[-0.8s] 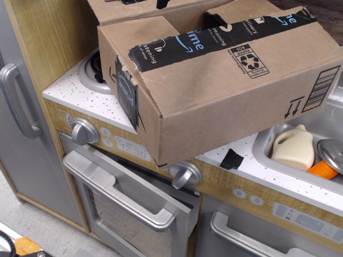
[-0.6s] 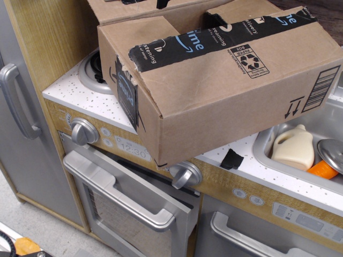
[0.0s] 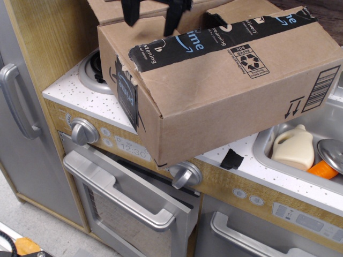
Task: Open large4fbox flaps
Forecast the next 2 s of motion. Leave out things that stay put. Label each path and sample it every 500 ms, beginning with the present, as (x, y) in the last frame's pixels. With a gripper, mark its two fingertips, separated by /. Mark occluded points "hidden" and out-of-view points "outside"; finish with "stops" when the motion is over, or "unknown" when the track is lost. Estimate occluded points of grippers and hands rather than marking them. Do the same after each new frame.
cardboard flap with black tape: (236, 60) (239, 62) (248, 73) (256, 85) (265, 96)
black gripper: (131, 26)/(167, 36) (144, 35)/(183, 43) (175, 49)/(220, 57) (205, 63)/(257, 71) (236, 77)/(294, 85)

